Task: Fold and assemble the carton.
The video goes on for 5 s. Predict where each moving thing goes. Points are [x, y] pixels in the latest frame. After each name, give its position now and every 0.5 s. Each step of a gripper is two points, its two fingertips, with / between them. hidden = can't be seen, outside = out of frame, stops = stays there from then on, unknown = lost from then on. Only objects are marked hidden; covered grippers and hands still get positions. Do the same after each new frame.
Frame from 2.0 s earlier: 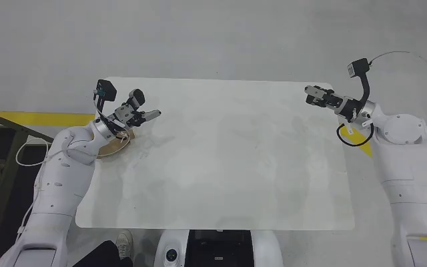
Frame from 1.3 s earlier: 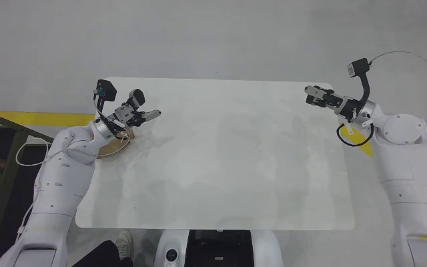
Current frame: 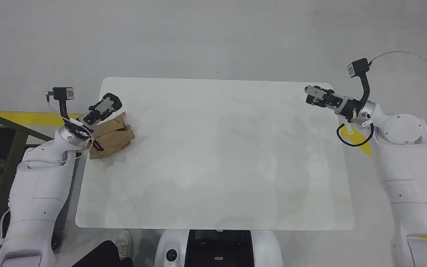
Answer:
brown cardboard carton: [104, 137] [104, 137] [104, 137] [104, 137] [104, 137] [104, 137] [104, 136] [99, 122] [99, 100] [132, 85] [175, 90]
robot's left gripper: [117, 98]/[111, 100] [89, 100]/[70, 99] [54, 110]/[32, 106] [44, 131]/[20, 120] [69, 147]/[53, 131] [82, 151]/[70, 134] [83, 143]/[78, 135] [68, 127]/[68, 127] [66, 95]/[66, 95] [102, 69]/[102, 69] [154, 68]/[154, 68]

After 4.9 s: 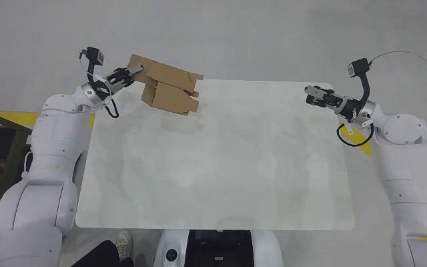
brown cardboard carton: [167, 85] [202, 105] [212, 113] [212, 113] [214, 118] [220, 129] [228, 136] [232, 139] [232, 138] [233, 138] [237, 121]
robot's left gripper: [143, 66]/[143, 66] [188, 82]/[188, 81] [197, 87]/[197, 86] [197, 87]/[197, 86] [200, 89]/[200, 89] [209, 101]/[209, 101] [218, 105]/[218, 105] [226, 108]/[226, 108] [225, 107]/[226, 107] [218, 100]/[220, 93] [200, 95]/[199, 84]
robot's right gripper: [307, 89]/[306, 92] [307, 89]/[306, 92] [307, 89]/[306, 92] [307, 89]/[306, 92] [302, 93]/[302, 96] [282, 117]/[280, 118] [260, 128]/[258, 129] [245, 135]/[244, 136] [241, 138]/[241, 138] [241, 139]/[241, 139] [247, 123]/[247, 123]

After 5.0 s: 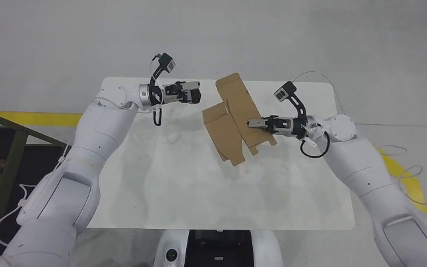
brown cardboard carton: [237, 121] [238, 105] [241, 100] [244, 97] [243, 96] [240, 101] [238, 123] [239, 136] [240, 137] [243, 130] [251, 115]
robot's left gripper: [200, 95]/[199, 84] [210, 102]/[208, 92] [217, 108]/[216, 97] [226, 107]/[226, 98] [232, 102]/[232, 102] [225, 106]/[225, 105] [221, 121]/[221, 121] [222, 133]/[222, 133] [223, 134]/[223, 133] [218, 127]/[220, 119] [211, 107]/[204, 88]
robot's right gripper: [247, 123]/[247, 123] [247, 110]/[247, 110] [253, 105]/[253, 105] [254, 103]/[254, 103] [254, 102]/[254, 102] [281, 97]/[268, 111] [289, 107]/[275, 118] [274, 116]/[262, 125] [260, 122]/[257, 125] [264, 117]/[264, 117] [284, 96]/[284, 96]

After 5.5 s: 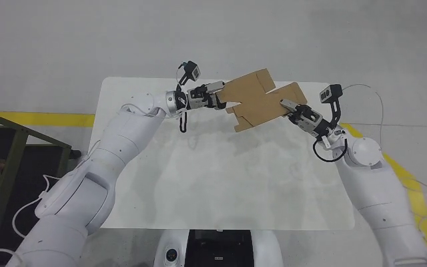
brown cardboard carton: [260, 100] [256, 100] [252, 101] [248, 101] [244, 113] [242, 122] [242, 124] stops
robot's left gripper: [226, 101]/[223, 84] [232, 100]/[231, 86] [238, 94]/[238, 93] [227, 92]/[227, 91] [221, 102]/[221, 102] [224, 110]/[224, 110] [224, 111]/[224, 111] [224, 113]/[224, 113] [224, 113]/[224, 113] [222, 114]/[225, 108] [217, 113]/[217, 95]
robot's right gripper: [281, 100]/[280, 100] [280, 102]/[280, 102] [280, 101]/[279, 102] [304, 97]/[291, 107] [296, 118]/[283, 125] [280, 124]/[266, 132] [266, 130]/[260, 134] [263, 133]/[259, 136] [261, 135]/[260, 135] stops

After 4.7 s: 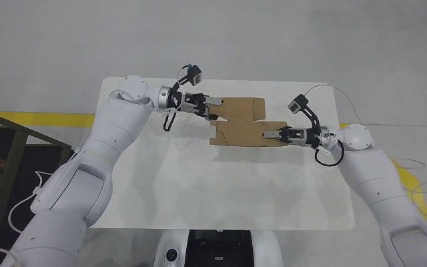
robot's left gripper: [218, 114]/[222, 101] [218, 112]/[216, 93] [222, 111]/[220, 93] [221, 110]/[223, 95] [222, 110]/[226, 102] [223, 112]/[226, 107] [224, 113]/[226, 110] [225, 110]/[225, 110] [227, 108]/[227, 108] [230, 114]/[230, 114] [233, 117]/[233, 117]
robot's right gripper: [262, 134]/[262, 134] [262, 135]/[262, 135] [260, 136]/[260, 136] [259, 136]/[259, 136] [260, 136]/[260, 137] [260, 136]/[260, 136] [260, 135]/[260, 135] [260, 135]/[260, 135] [283, 120]/[277, 127] [273, 122]/[263, 125] [267, 117]/[255, 122]

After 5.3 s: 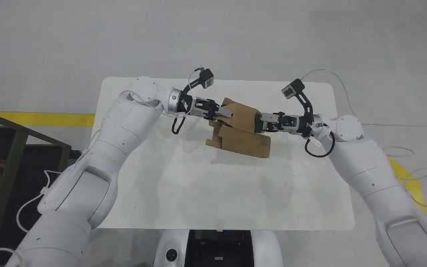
brown cardboard carton: [239, 129] [239, 127] [241, 126] [243, 127] stops
robot's left gripper: [233, 116]/[233, 116] [233, 113]/[233, 113] [231, 113]/[231, 112] [230, 115]/[230, 115] [230, 115]/[230, 115] [231, 116]/[231, 116] [229, 118]/[233, 111] [226, 117]/[226, 103] [231, 118]/[230, 104] [234, 119]/[238, 109] [231, 115]/[234, 102]
robot's right gripper: [263, 116]/[251, 123] [258, 116]/[248, 124] [258, 112]/[248, 121] [261, 111]/[251, 118] [253, 114]/[247, 119] [246, 117]/[245, 118] [246, 119]/[246, 119] [247, 120]/[247, 120] [244, 120]/[244, 120] [242, 121]/[242, 121] [248, 117]/[247, 117]

